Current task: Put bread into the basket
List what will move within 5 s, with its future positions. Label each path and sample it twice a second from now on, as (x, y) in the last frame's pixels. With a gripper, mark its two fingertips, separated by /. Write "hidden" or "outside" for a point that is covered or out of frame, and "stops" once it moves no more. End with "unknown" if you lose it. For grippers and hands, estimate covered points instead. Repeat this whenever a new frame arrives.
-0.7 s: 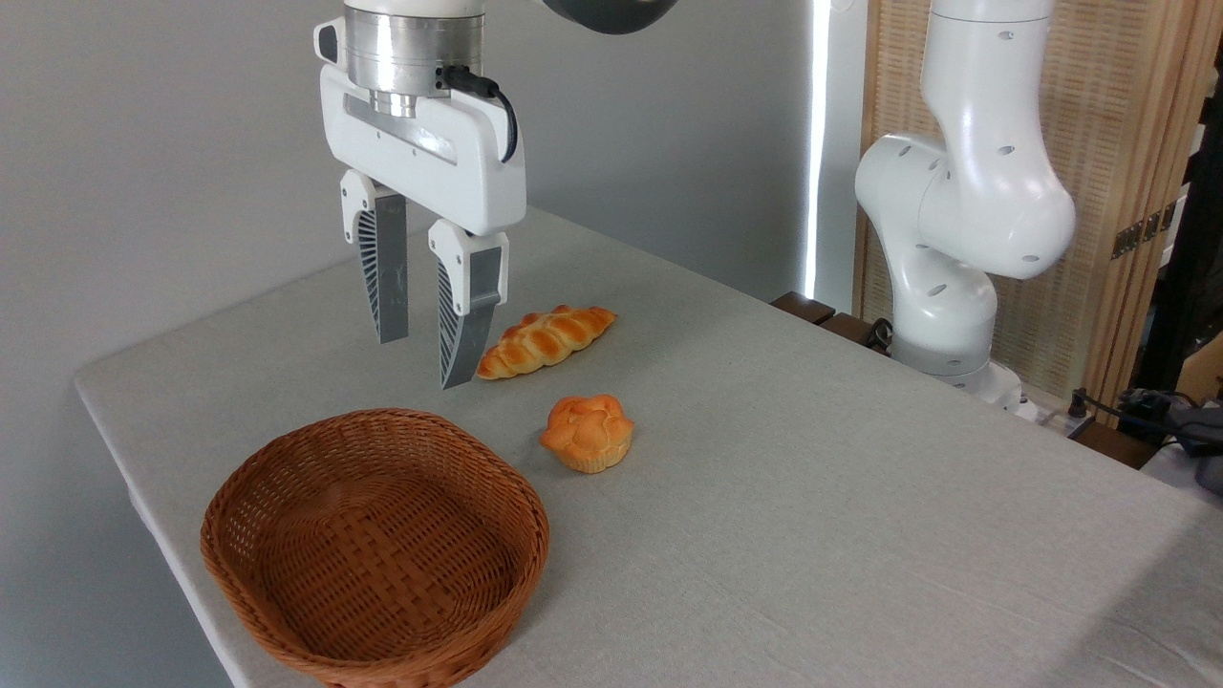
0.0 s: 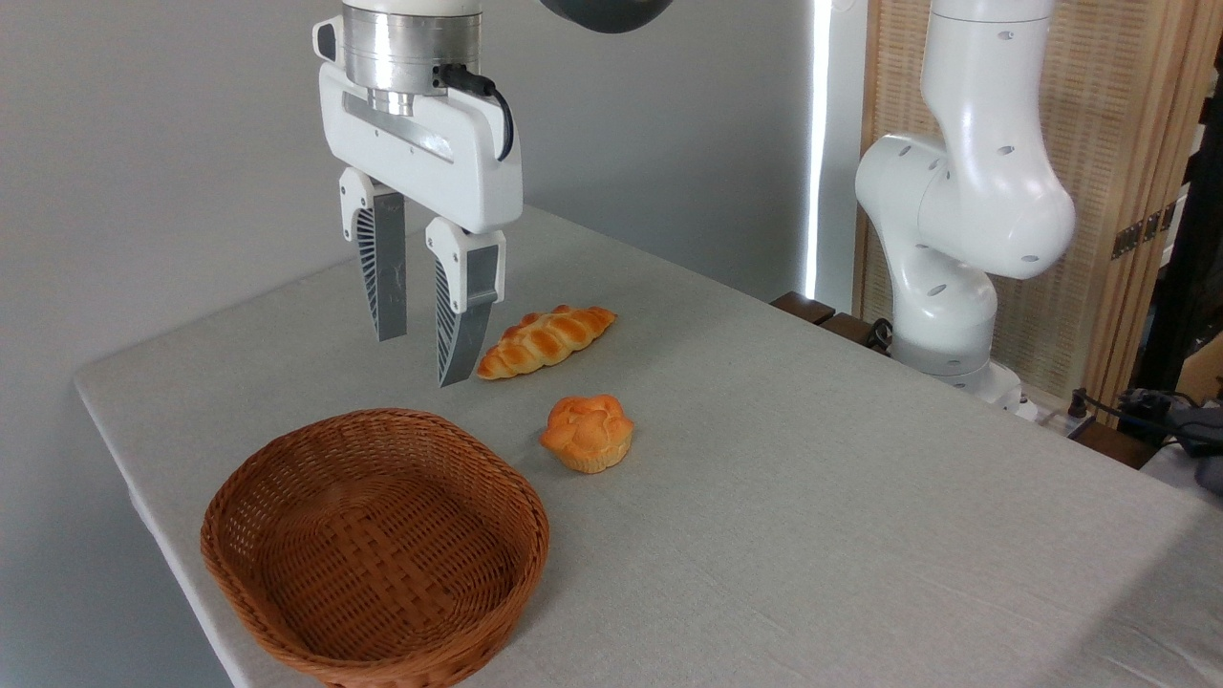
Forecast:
long braided bread: (545, 340) (545, 340) (545, 340) (545, 340) (545, 340) (545, 340) (545, 340) (545, 340) (544, 340) (533, 333) (482, 305)
gripper: (392, 338)/(453, 384) (392, 337)/(452, 383) (392, 336)/(451, 382) (396, 319)/(453, 359) (473, 312)/(516, 344) (507, 315)/(545, 343) (497, 334)/(536, 359) (501, 348)/(537, 369) (501, 350)/(535, 369) (494, 343)/(517, 357) (442, 310)/(467, 325)

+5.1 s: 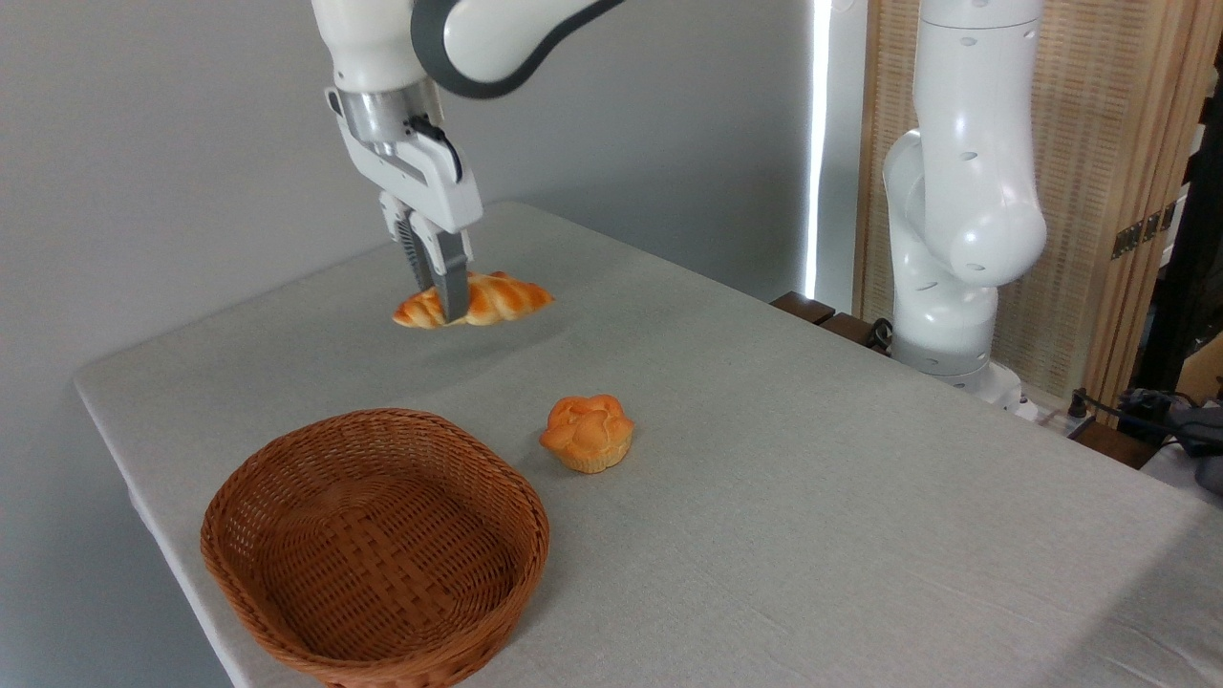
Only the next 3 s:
long braided bread: (472, 300) (390, 354) (326, 406) (331, 477) (335, 517) stops
gripper: (432, 304)/(457, 319) (348, 348)/(375, 372) (282, 393)/(311, 424) (277, 431)/(317, 470) (268, 426)/(322, 474) (305, 375)/(367, 419) (343, 341)/(410, 381)

